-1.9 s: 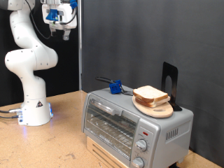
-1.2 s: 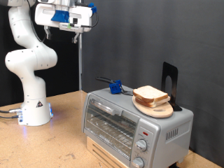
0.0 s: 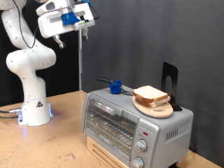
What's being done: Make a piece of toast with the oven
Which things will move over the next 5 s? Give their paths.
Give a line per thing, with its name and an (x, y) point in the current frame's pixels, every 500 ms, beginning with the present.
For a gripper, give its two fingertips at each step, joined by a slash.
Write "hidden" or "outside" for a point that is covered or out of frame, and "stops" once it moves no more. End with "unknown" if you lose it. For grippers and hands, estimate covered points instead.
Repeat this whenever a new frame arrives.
glass oven door with gray handle: (109, 126) (109, 126) (109, 126) (109, 126) (109, 126) (109, 126) (109, 126) (109, 126) (109, 126) (106, 128) (102, 131)
gripper: (65, 47)/(84, 41) (68, 50)/(86, 41) (72, 55)/(90, 45) (76, 65)/(95, 54) (79, 77)/(98, 66) (80, 80)/(99, 69) (80, 93)/(98, 83) (79, 104)/(98, 95) (77, 110)/(96, 101) (68, 111)/(87, 102) (56, 117)/(77, 110)

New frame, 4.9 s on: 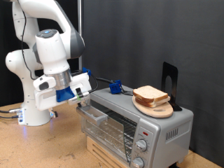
glass oven door with gray handle: (103, 130) (99, 133) (96, 138) (92, 143) (89, 149) (86, 154) (85, 156) stops
gripper: (58, 116)/(79, 108) (51, 122)/(73, 115) (47, 124)/(69, 117) (38, 129)/(61, 123) (31, 142)/(54, 138) (27, 153)/(50, 150) (25, 157)/(49, 154) (16, 152)/(40, 148) (20, 145)/(43, 138) (44, 126)/(62, 111) (59, 110)/(75, 94)

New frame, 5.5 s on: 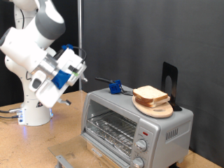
gripper: (70, 103)/(84, 85) (88, 85)/(100, 66) (95, 77)/(105, 59) (104, 63)/(110, 50) (105, 63)/(107, 54) (111, 53)/(114, 48) (105, 58)/(112, 52) (106, 61)/(113, 56) (107, 70)/(113, 65) (110, 78)/(115, 72) (112, 85)/(116, 78)

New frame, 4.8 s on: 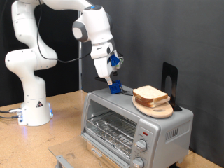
gripper: (111, 83)/(115, 76) (114, 87)/(117, 79) (115, 87)/(117, 79) (114, 89)/(116, 81) (115, 91)/(117, 83) (115, 91)/(118, 84) (116, 91)/(119, 84) (116, 90)/(119, 84) (116, 91)/(118, 84) stops

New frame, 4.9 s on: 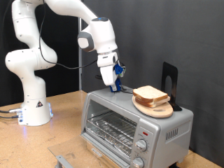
spatula with blue grip block: (118, 86) (118, 86) (118, 86) (118, 86) (118, 86) (118, 86) (118, 86) (119, 86) (119, 85) (120, 78) (119, 74)
gripper: (115, 89)/(117, 85) (115, 90)/(117, 86) (114, 89)/(118, 83) (113, 88)/(116, 82) (112, 89)/(116, 83) (113, 89)/(116, 83) (114, 89)/(117, 83) (115, 88)/(116, 85) (116, 88)/(117, 85) (118, 81)/(119, 79) (116, 77)/(118, 74)

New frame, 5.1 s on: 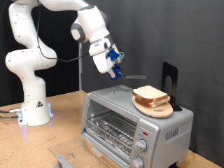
spatula with blue grip block: (118, 73) (104, 70) (89, 70) (87, 71) (83, 78) (84, 81) (86, 87) (92, 92) (99, 93) (105, 92) (107, 90)
gripper: (114, 76)/(117, 73) (99, 73)/(102, 69) (83, 74)/(87, 70) (80, 74)/(85, 70) (78, 83)/(81, 78) (79, 84)/(81, 80) (80, 92)/(83, 88) (87, 96)/(89, 92) (95, 97)/(97, 93) (101, 95)/(103, 90) (103, 93)/(105, 89)

